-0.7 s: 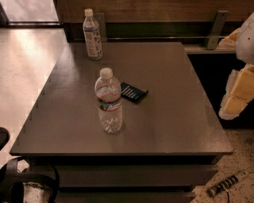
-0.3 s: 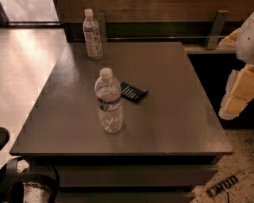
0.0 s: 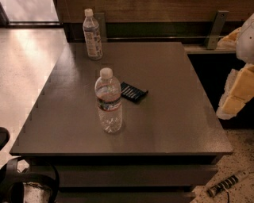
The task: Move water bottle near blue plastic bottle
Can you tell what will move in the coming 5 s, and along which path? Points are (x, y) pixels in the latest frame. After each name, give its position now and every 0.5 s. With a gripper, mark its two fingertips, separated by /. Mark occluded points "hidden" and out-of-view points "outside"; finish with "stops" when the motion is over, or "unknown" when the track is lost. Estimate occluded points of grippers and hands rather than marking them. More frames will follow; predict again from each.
white robot gripper with yellow fingers: (218, 43)/(219, 115) (207, 53)/(204, 124) (186, 62)/(178, 128) (162, 68)/(151, 128) (145, 68)/(131, 124) (145, 68)/(131, 125) (137, 70)/(122, 125) (127, 73)/(111, 123) (117, 79)/(103, 114) (107, 84)/(98, 106) (103, 87)/(98, 103)

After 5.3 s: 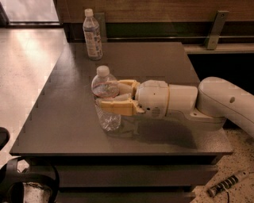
clear water bottle with red-edged label: (106, 100) (119, 81) (131, 62) (141, 47) (140, 41) (134, 39) (127, 38) (119, 39) (113, 40) stops
white robot gripper with yellow fingers: (102, 87)/(97, 103) (114, 69)/(109, 83) (126, 52)/(122, 63) (137, 38)/(133, 47) (137, 32)/(133, 40) (132, 29)/(127, 37) (125, 29)/(120, 36) (117, 30)/(112, 37) (111, 31)/(106, 38) stops

